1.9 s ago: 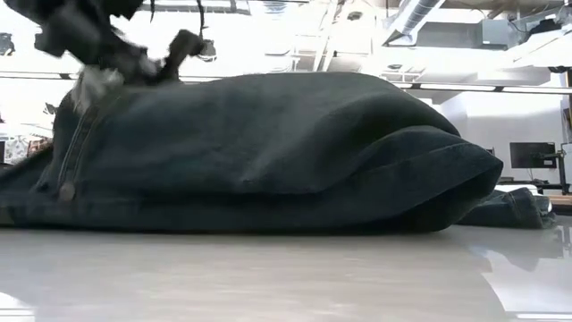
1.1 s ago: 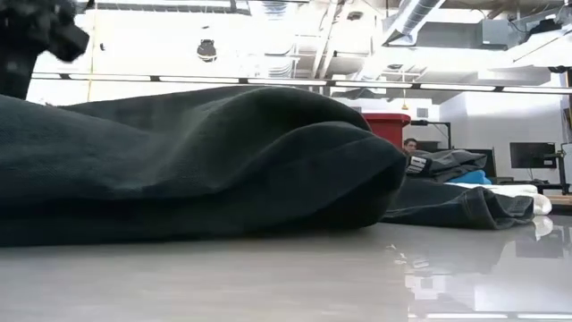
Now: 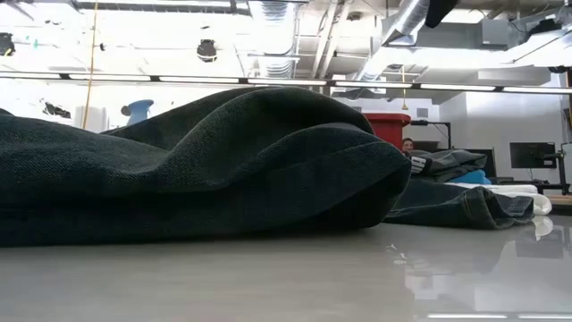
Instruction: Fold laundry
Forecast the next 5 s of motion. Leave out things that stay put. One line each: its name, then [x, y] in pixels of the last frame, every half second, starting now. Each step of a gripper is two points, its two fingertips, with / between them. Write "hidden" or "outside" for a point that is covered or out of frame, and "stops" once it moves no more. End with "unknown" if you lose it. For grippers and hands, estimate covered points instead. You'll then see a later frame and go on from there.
dark blue jeans: [219, 174] [219, 175] [223, 176] [226, 179] [224, 178] [229, 171] [232, 179] [232, 179] [215, 180] [202, 181] [204, 180]
robot's left gripper: outside outside outside outside [23, 200]/[23, 200] [7, 81]/[7, 81] [77, 73]/[77, 73] [142, 146]/[142, 146] [59, 216]/[59, 216] outside outside
robot's right gripper: outside/[433, 24] [402, 0]/[391, 26] outside outside outside/[57, 76] [10, 39]/[66, 93] [125, 2]/[151, 60] [425, 33]/[416, 53] [532, 148]/[495, 153] [455, 198]/[447, 192] [457, 227]/[457, 227]

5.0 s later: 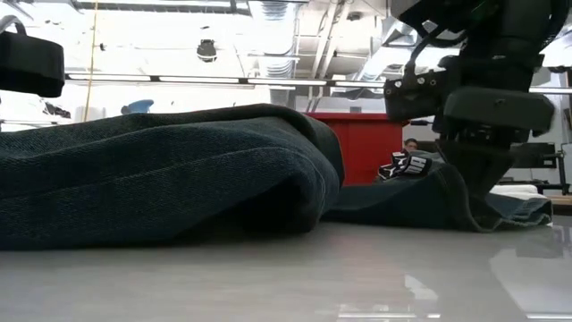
dark blue jeans: [204, 180] [218, 170] [205, 168] [197, 171] [192, 174] [188, 177] stops
robot's right gripper: [457, 227]/[457, 227] [396, 73]/[397, 73] [397, 48]/[398, 48] [384, 71]/[399, 71] [402, 64]/[420, 66] outside/[399, 15] [332, 77]/[360, 110] [290, 170]/[324, 198] [299, 193]/[301, 194] [296, 161]/[314, 175] [283, 192]/[312, 212]

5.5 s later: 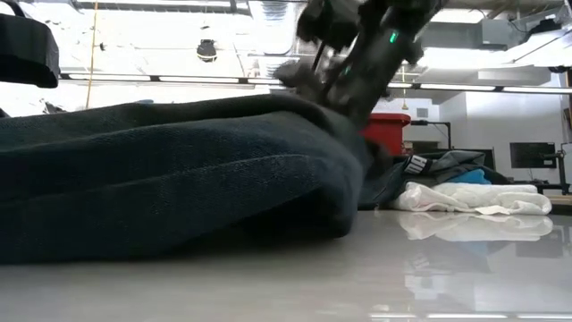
dark blue jeans: [189, 177] [241, 150] [237, 118] [257, 182] [292, 208] [299, 210] [299, 211] [299, 212] [299, 213] [304, 210] [306, 212]
robot's right gripper: [297, 177]/[299, 178] [443, 61]/[446, 63] outside outside/[350, 39] [507, 65]/[509, 69] [426, 185]/[448, 186] [374, 178]/[393, 191] [365, 149]/[384, 167] [373, 166]/[375, 167] [436, 64]/[438, 65] [516, 13]/[518, 15]

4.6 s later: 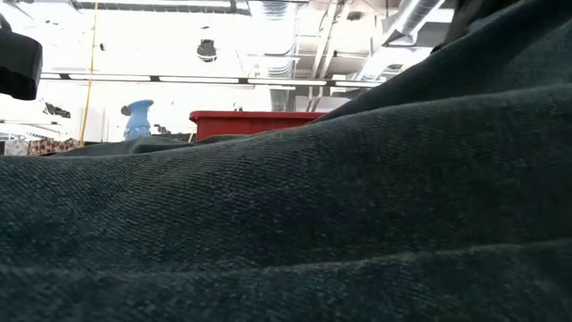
dark blue jeans: [306, 209] [306, 213] [299, 183] [309, 183] [316, 184] [308, 183] [285, 180] [278, 185] stops
robot's left gripper: outside outside [57, 182]/[57, 182] [244, 100]/[244, 100] [223, 189]/[223, 189] [184, 199]/[184, 199] [180, 203]/[180, 203] [166, 206]/[166, 206] [164, 207]/[164, 207] [160, 209]/[160, 209] [160, 210]/[160, 210]
robot's right gripper: [450, 47]/[451, 49] [554, 24]/[557, 25] outside/[516, 1] [490, 18]/[493, 19] [504, 17]/[507, 19] [516, 42]/[520, 42] [393, 84]/[397, 85] [438, 102]/[455, 98] [494, 112]/[533, 116] [542, 184]/outside [496, 214]/[545, 220]

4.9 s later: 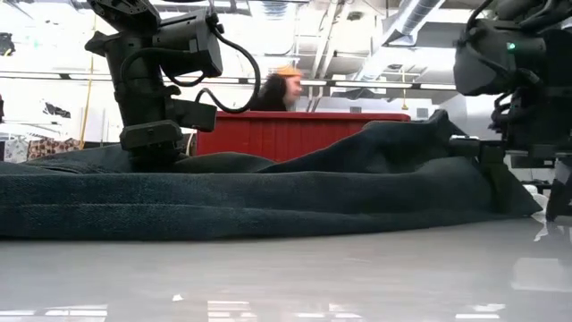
dark blue jeans: [279, 189] [276, 189] [274, 189] [272, 189] [279, 192] [283, 196] [283, 198] [286, 201] [284, 204] [283, 206] [282, 208]
robot's left gripper: [158, 210]/[158, 210] [167, 209]/[167, 209] [175, 207]/[175, 207] [178, 206]/[178, 206] [178, 206]/[178, 206] [177, 206]/[177, 206] [169, 209]/[169, 209] [185, 196]/[185, 196] [214, 24]/[214, 24] [104, 54]/[104, 54] [178, 84]/[178, 84]
robot's right gripper: [503, 214]/[553, 220] [476, 208]/[520, 215] [479, 191]/[520, 199] [471, 203]/[504, 207] [497, 201]/[500, 201] outside outside outside [546, 7]/[549, 31] [402, 91]/[419, 97] [300, 133]/[313, 139]

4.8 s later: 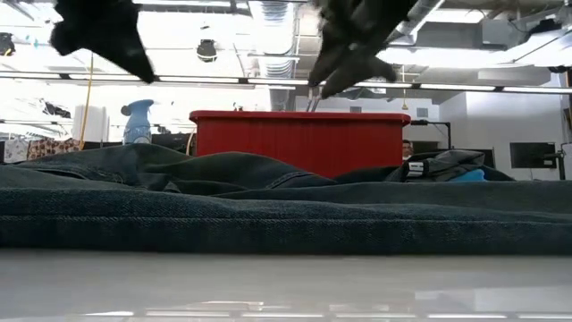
robot's left gripper: [155, 78]/[155, 78] [172, 131]/[172, 131] [145, 187]/[145, 187] [178, 129]/[178, 129] [184, 17]/[184, 17] [160, 77]/[160, 77] [150, 116]/[150, 116] [128, 157]/[128, 157] [116, 171]/[116, 171] [144, 137]/[144, 137] [132, 153]/[132, 153]
robot's right gripper: [309, 87]/[322, 97] [301, 179]/[315, 181] [346, 214]/[359, 212] [314, 142]/[325, 145] [324, 12]/[331, 23] [296, 73]/[303, 81] [246, 147]/[250, 153] [255, 179]/[260, 182] [267, 135]/[267, 135] [272, 124]/[273, 124] [262, 188]/[262, 188]

